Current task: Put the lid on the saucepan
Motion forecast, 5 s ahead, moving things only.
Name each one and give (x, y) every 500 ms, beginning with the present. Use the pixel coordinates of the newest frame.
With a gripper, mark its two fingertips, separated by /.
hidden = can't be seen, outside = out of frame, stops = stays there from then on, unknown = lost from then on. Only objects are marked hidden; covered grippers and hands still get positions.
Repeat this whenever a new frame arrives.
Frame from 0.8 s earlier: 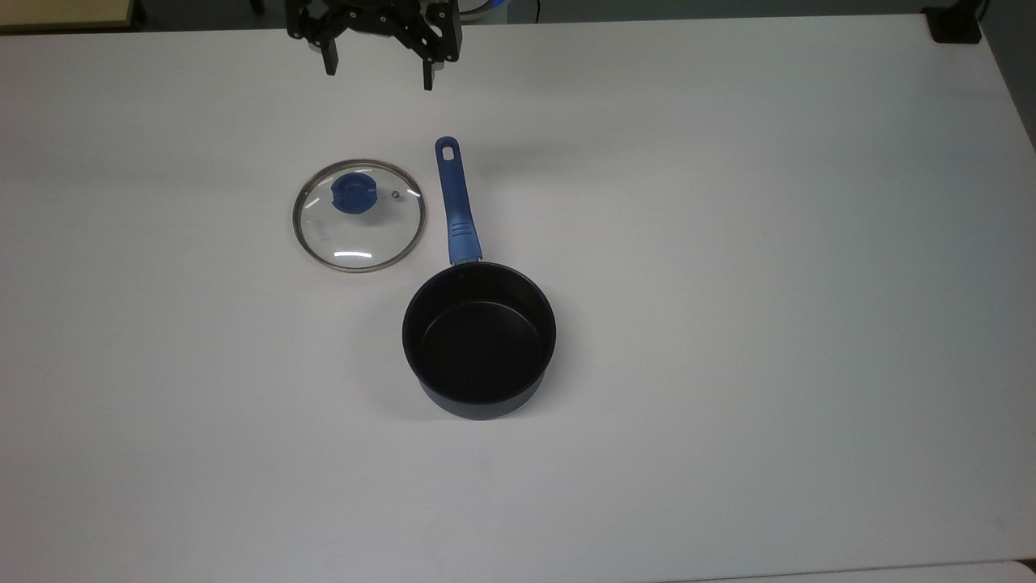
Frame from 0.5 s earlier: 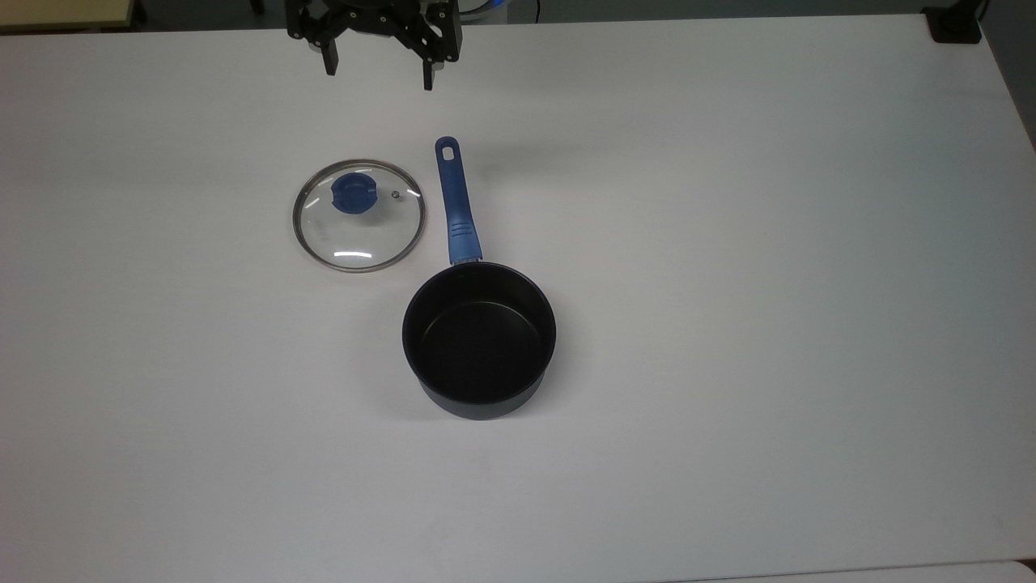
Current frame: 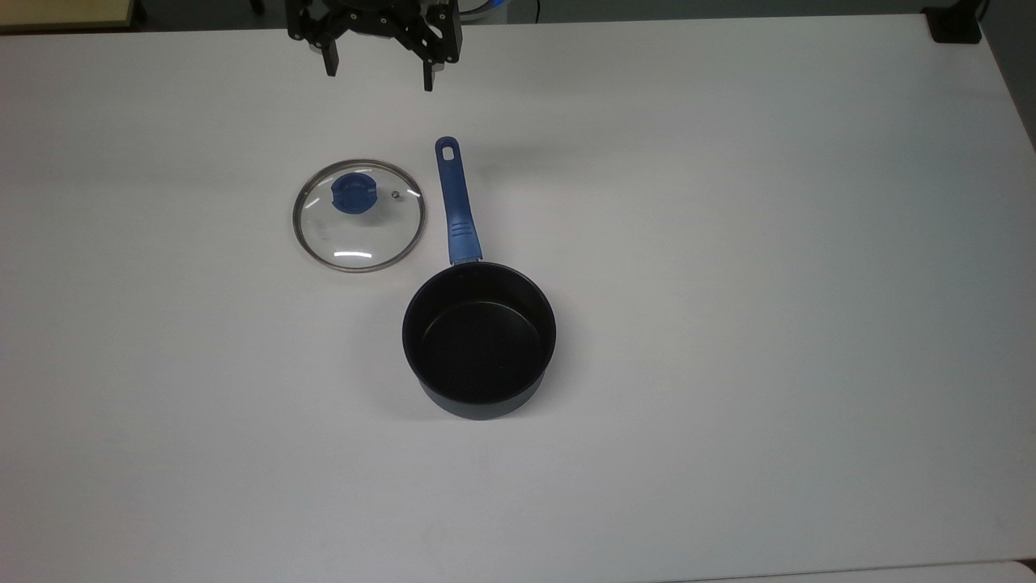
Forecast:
black two-finger gripper: (332, 76)/(429, 91) (333, 79)/(429, 93) (322, 88)/(417, 100) (296, 118)/(389, 122) (289, 158)/(372, 147) (302, 186)/(374, 171) (307, 199)/(378, 179) (313, 203)/(385, 184) (320, 206)/(390, 188) (326, 206)/(390, 191) (333, 208)/(388, 195)

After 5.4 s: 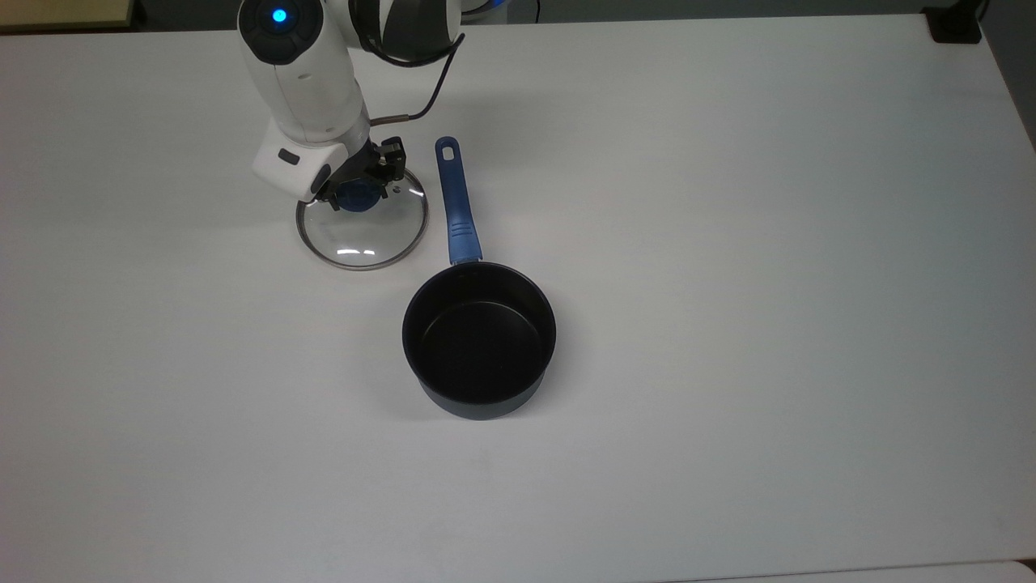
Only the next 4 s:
glass lid with blue knob: (363, 214) (346, 219) (338, 230) (435, 289) (469, 319) (476, 328) stops
black two-finger gripper: (337, 209)/(385, 196) (320, 214)/(371, 203) (306, 215)/(368, 209) (405, 268)/(469, 260) (438, 297)/(503, 290) (438, 303)/(515, 296) (431, 306)/(522, 298) (409, 172)/(506, 171) (369, 97)/(467, 106)

